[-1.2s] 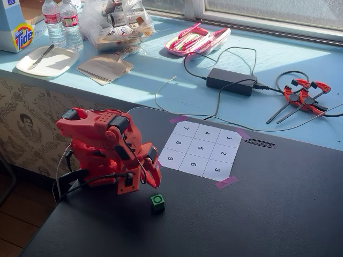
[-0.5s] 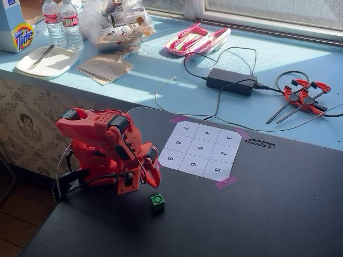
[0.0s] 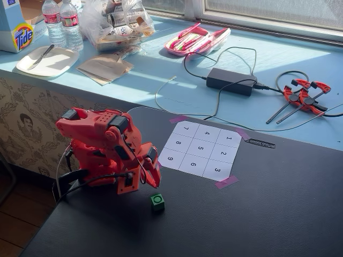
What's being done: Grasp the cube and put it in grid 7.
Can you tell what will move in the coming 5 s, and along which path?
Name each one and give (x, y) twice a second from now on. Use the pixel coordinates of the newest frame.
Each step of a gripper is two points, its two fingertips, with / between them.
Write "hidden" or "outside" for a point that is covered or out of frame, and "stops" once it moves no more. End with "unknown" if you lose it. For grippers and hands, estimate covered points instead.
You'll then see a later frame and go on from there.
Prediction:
green cube: (158, 202) (158, 202) (158, 202) (158, 202) (158, 202) (158, 202) (158, 202) (161, 200) (192, 143) (206, 123) (202, 123)
red robot gripper: (156, 188)/(159, 187) (156, 188)/(159, 187) (156, 188)/(159, 187) (157, 180)/(162, 178) (147, 182)/(158, 179) (145, 193)/(159, 188) (153, 202)/(167, 197) (156, 202)/(166, 197) (189, 148)/(195, 140) (204, 128)/(204, 120) (201, 127)/(202, 120)

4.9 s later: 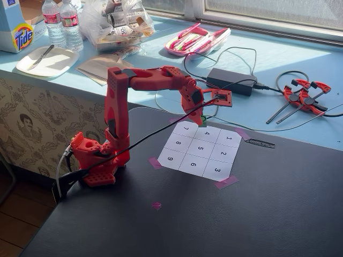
green cube: (202, 120) (205, 131) (201, 130) (192, 128) (185, 127) (183, 126) hidden hidden hidden (182, 128) (182, 128)
red robot gripper: (200, 125)/(201, 118) (204, 135)/(205, 127) (200, 134)/(201, 126) (190, 132)/(191, 125) (184, 131)/(184, 124) (182, 131)/(183, 123) (183, 134)/(184, 127) (186, 140)/(187, 135) (188, 146)/(190, 143) (165, 172)/(168, 170) (163, 188)/(166, 186)

